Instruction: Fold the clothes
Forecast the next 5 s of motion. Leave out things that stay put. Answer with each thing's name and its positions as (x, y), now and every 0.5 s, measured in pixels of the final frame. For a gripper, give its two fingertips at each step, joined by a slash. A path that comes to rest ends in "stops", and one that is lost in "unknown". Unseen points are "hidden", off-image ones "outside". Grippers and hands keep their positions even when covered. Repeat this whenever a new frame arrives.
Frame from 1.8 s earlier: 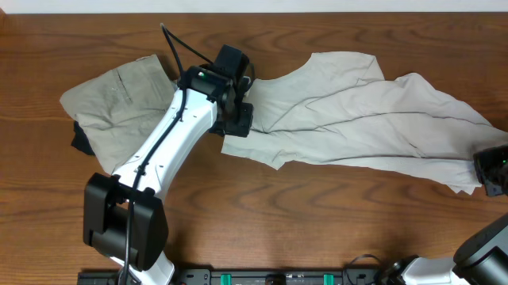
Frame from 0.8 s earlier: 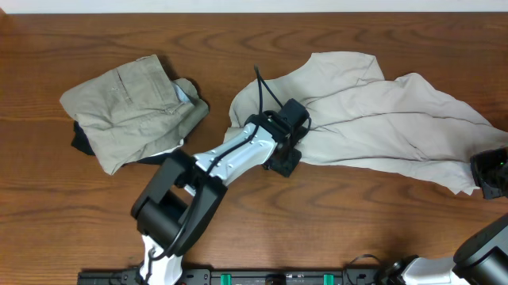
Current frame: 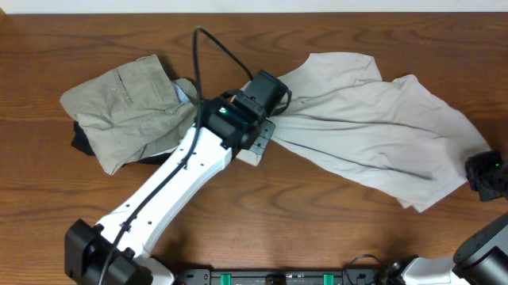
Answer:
light grey t-shirt: (367, 127) (359, 127) (352, 127) (343, 127) (337, 129) (341, 130) stops
robot's left gripper: (248, 128)/(249, 128) (238, 121)/(239, 121) (237, 107)/(238, 107) (228, 94)/(229, 95) stops
robot's right gripper: (467, 170)/(468, 174) (420, 164)/(430, 176) (430, 167)/(433, 171) (443, 160)/(445, 164) (417, 145)/(425, 155) (337, 164)/(350, 166) (334, 175)/(346, 175) (332, 171)/(345, 172) (354, 184)/(368, 189) (354, 184)/(368, 189) (351, 176)/(361, 181)

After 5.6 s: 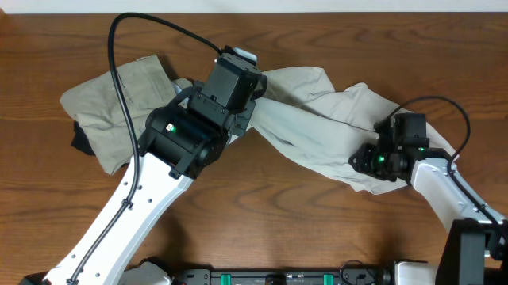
robot's right gripper: (349, 159)/(358, 163) (355, 174)/(364, 178) (358, 181)/(368, 185) (352, 176)/(358, 179) (350, 177)/(350, 177) (370, 146)/(370, 146) (370, 161)/(373, 163) (365, 177)/(371, 180) (356, 177)/(363, 181) (350, 179)/(357, 182) (347, 176)/(347, 176)

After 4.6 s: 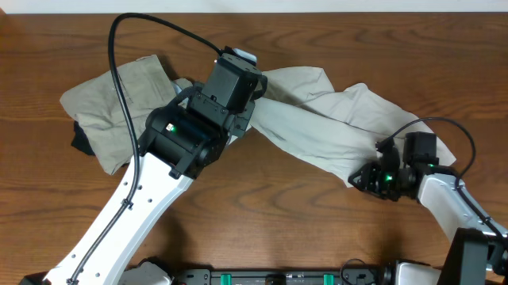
light grey t-shirt: (342, 128) (341, 127) (339, 125) (337, 125) (317, 123) (296, 112) (287, 99) (300, 105) (301, 115) (303, 133) (276, 140)
robot's left gripper: (225, 93)/(226, 94) (225, 93)/(226, 94) (225, 94)/(226, 94) (220, 94)/(221, 94) (188, 70)/(189, 70) (159, 60)/(160, 60) (143, 42)/(144, 42) (156, 45)/(158, 46) (171, 49)/(172, 50) (201, 82)/(202, 83) (216, 77)/(217, 77)
robot's right gripper: (348, 181)/(355, 184) (345, 174)/(345, 174) (361, 130)/(361, 130) (382, 140)/(382, 140) (393, 143)/(393, 143) (427, 91)/(427, 91) (494, 46)/(494, 46) (506, 78)/(506, 78) (495, 85)/(495, 85) (466, 117)/(466, 117) (438, 122)/(440, 123)

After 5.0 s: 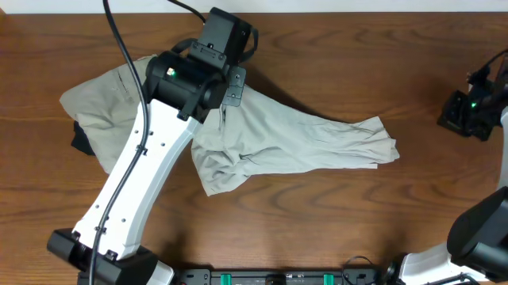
light grey t-shirt: (274, 141) (274, 141) (274, 141) (274, 141) (274, 141) (274, 141) (284, 133) (303, 119) (298, 101) (308, 132) (313, 142)
robot's left gripper: (217, 76)/(218, 77) (220, 74)/(221, 74) (219, 74)/(220, 74) (219, 74)/(220, 74) (219, 74)/(220, 74) (219, 74)/(220, 74) (219, 71)/(219, 72) (185, 53)/(187, 53) (139, 45)/(140, 45) (135, 80)/(136, 80) (165, 60)/(166, 61)
robot's right gripper: (436, 122)/(438, 124) (397, 130)/(404, 133) (385, 136)/(393, 139) (379, 141)/(380, 141) (379, 137)/(385, 140) (377, 139)/(377, 139) (426, 108)/(426, 108) (485, 86)/(485, 86) outside outside outside

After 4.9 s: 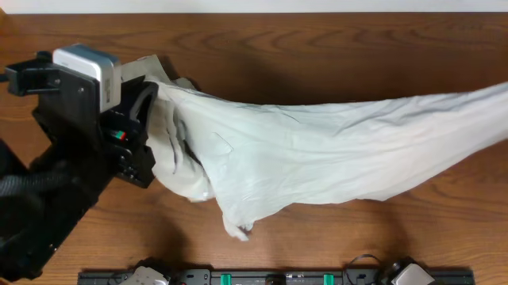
light grey t-shirt: (306, 146) (333, 131) (345, 105) (343, 124) (325, 155) (300, 165) (300, 165) (300, 165) (306, 158) (308, 157) (314, 154)
robot's left gripper: (157, 75)/(159, 75) (230, 18)/(231, 18) (242, 19)/(244, 20) (192, 27)/(194, 28) outside outside/(256, 13) outside/(212, 16) (141, 6)/(203, 23) stops
robot's right gripper: outside outside outside outside outside (501, 60)/outside (421, 100)/(440, 107) (388, 145)/(390, 146) (411, 131)/(413, 131) (459, 98)/(464, 101) (395, 136)/(401, 139)

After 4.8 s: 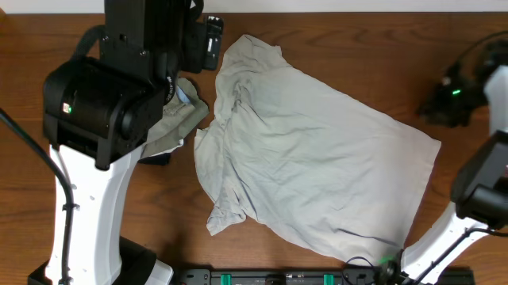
light grey t-shirt: (308, 157) (324, 151) (339, 144) (352, 139) (352, 139) (352, 139) (352, 139) (352, 139) (351, 125) (352, 117) (352, 117)
robot's left gripper: (140, 6)/(204, 21) (140, 8)/(204, 23) (140, 8)/(204, 22) (148, 31)/(208, 45) (195, 66)/(231, 79) (190, 67)/(227, 78) (186, 66)/(224, 77) (186, 66)/(224, 77) (187, 63)/(226, 75) (191, 68)/(229, 79) (273, 136)/(300, 153)
robot's right gripper: (410, 118)/(420, 122) (404, 137)/(405, 138) (456, 113)/(456, 113) (486, 89)/(494, 98) (438, 83)/(450, 91) (412, 79)/(434, 81) (443, 109)/(448, 111) (423, 147)/(423, 147) (419, 109)/(419, 109) (408, 86)/(414, 96) (466, 58)/(483, 76)

